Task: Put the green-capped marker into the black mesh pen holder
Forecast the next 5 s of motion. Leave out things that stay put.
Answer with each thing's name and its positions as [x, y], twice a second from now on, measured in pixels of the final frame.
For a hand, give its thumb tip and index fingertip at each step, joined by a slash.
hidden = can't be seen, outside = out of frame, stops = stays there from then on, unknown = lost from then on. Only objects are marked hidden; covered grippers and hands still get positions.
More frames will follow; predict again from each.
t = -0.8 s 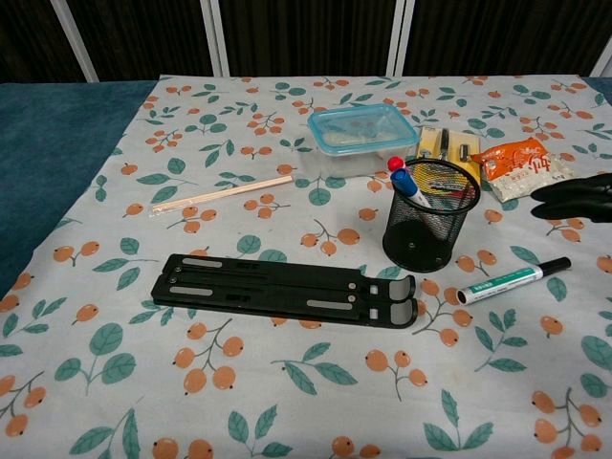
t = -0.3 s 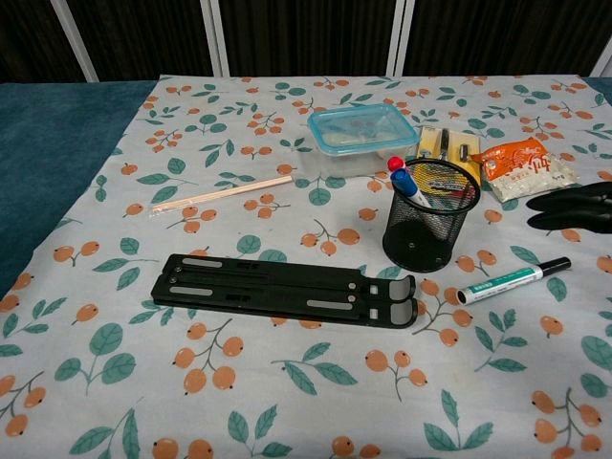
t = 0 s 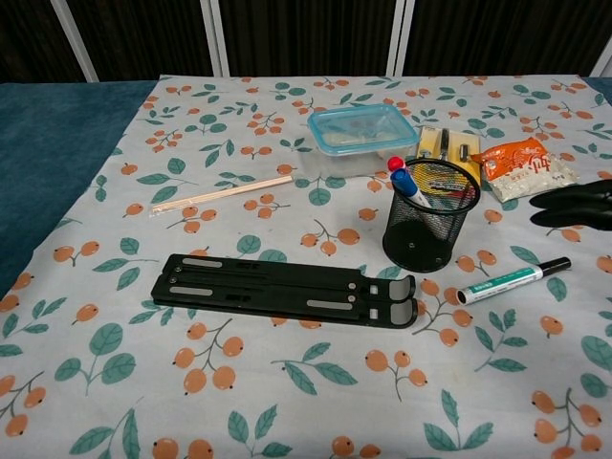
green and white marker with black cap: [514, 281] [514, 281] [514, 281] [514, 281] [514, 281] [514, 282] [518, 286] [514, 245] [514, 139] [484, 94] [452, 108]
right robot hand: [610, 302]/[530, 219] [610, 299]/[526, 216] [558, 320]/[489, 245] [523, 314]/[480, 261] [511, 302]/[484, 267] [506, 296]/[491, 275] [508, 296]/[499, 282] [504, 254]/[498, 238] [505, 135]/[504, 118] [475, 83]/[480, 66] [444, 96]/[449, 79]

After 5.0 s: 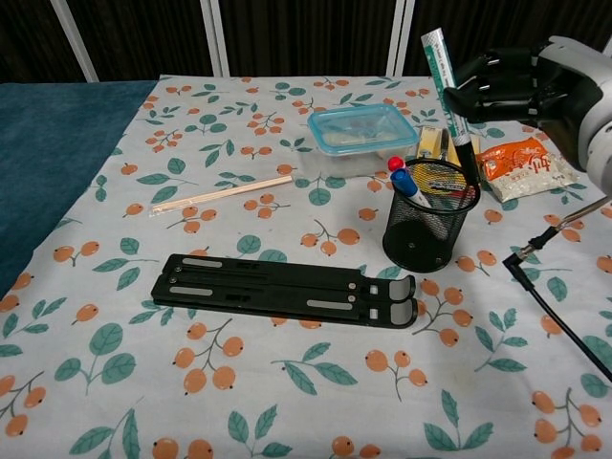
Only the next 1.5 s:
green and white marker with black cap: [452, 108] [448, 131] [440, 146] [423, 170]
blue-capped marker: [420, 203] [427, 206] [432, 208] [433, 208]
right robot hand: [444, 96]/[449, 79] [438, 120]/[444, 106] [431, 137]/[437, 122] [430, 140]/[435, 109]

